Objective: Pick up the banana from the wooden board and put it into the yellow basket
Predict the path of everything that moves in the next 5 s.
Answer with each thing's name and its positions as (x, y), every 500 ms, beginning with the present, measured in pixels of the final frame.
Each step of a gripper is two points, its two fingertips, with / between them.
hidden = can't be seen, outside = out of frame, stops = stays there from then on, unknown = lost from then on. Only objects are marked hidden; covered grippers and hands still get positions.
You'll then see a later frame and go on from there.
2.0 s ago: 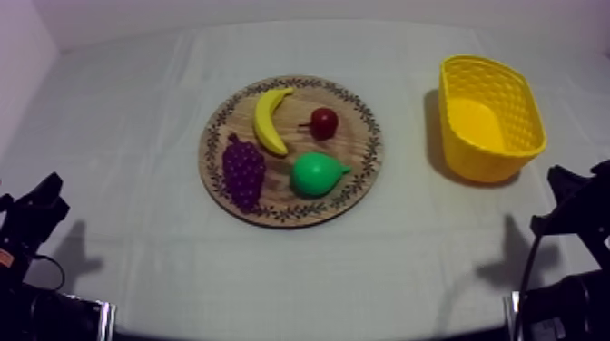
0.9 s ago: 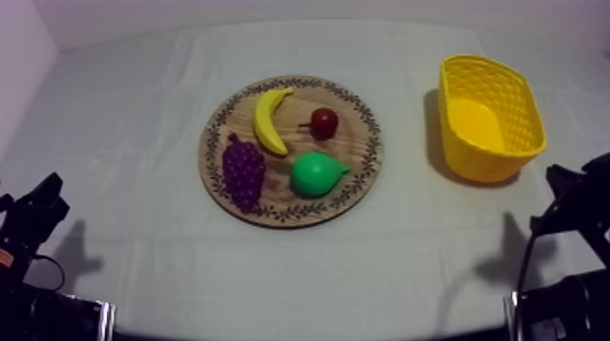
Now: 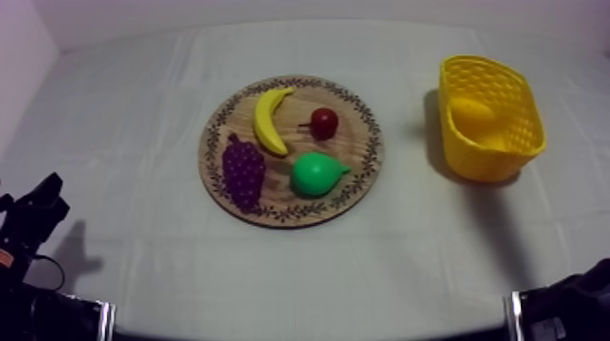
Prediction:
robot's right gripper: outside outside (251, 30)/(252, 30) (250, 80)/(251, 80) (261, 68)/(261, 67) (241, 71)/(288, 65) (230, 87)/(299, 77) (231, 104)/(292, 93) (235, 120)/(290, 107) (246, 116)/(284, 107) (251, 123)/(273, 116)

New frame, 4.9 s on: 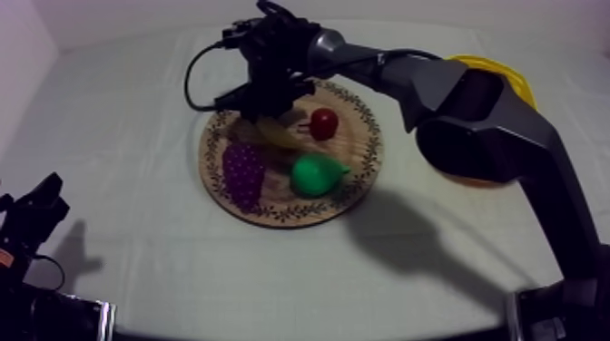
yellow banana: (270, 124) (270, 101) (322, 89) (410, 82) (498, 76) (504, 90) (492, 110) (478, 118) (472, 124) stops
robot's right gripper: (252, 122)/(275, 115) (248, 105)/(272, 98) (285, 36)/(312, 34) outside (495, 40)/(519, 47) (477, 72)/(500, 77) (469, 95)/(492, 100) (464, 104)/(492, 110) (474, 102)/(482, 103) (510, 80)/(511, 80) (537, 158)/(538, 158)

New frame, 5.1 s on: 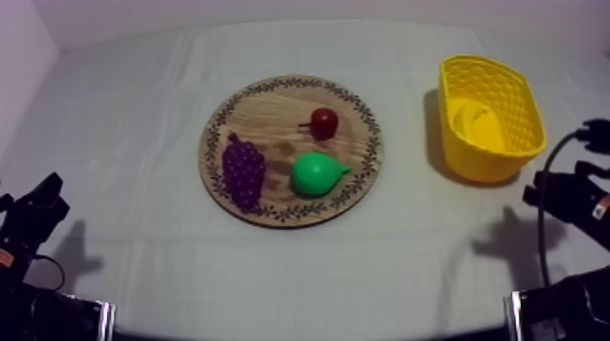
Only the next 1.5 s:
robot's right gripper: (536, 176)/(537, 176) (551, 178)/(551, 178) (556, 174)/(556, 173) (556, 173)/(557, 173)

